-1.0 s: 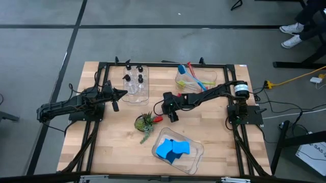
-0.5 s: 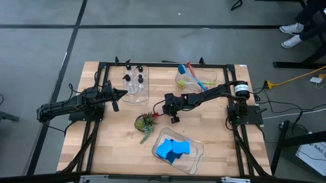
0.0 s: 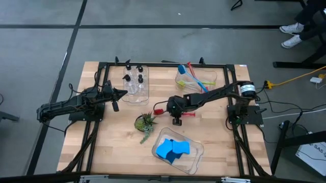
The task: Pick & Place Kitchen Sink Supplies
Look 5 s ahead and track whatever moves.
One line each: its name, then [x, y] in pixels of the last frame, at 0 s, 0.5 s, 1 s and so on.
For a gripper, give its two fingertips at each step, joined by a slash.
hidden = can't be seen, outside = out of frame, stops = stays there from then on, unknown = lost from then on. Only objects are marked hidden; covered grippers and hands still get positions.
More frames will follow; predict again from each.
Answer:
red dish brush: [174, 113] [178, 105] [184, 95] [190, 82] [194, 68] [196, 66] [199, 77] [197, 81] stops
robot's right gripper: [170, 114]/[170, 113] [174, 106]/[174, 105] [178, 98]/[178, 97] [186, 81]/[186, 80] [190, 64]/[191, 63] [193, 62]/[194, 61] [197, 75]/[198, 74] [195, 79]/[197, 77] [189, 78]/[192, 73] [197, 79]/[200, 74] [199, 101]/[198, 95]

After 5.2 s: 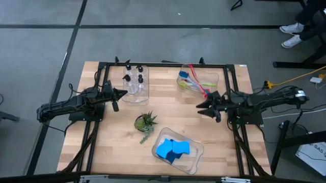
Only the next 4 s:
robot's right gripper: [197, 111]/[196, 105] [200, 115]/[198, 110] [206, 116]/[204, 110] stops

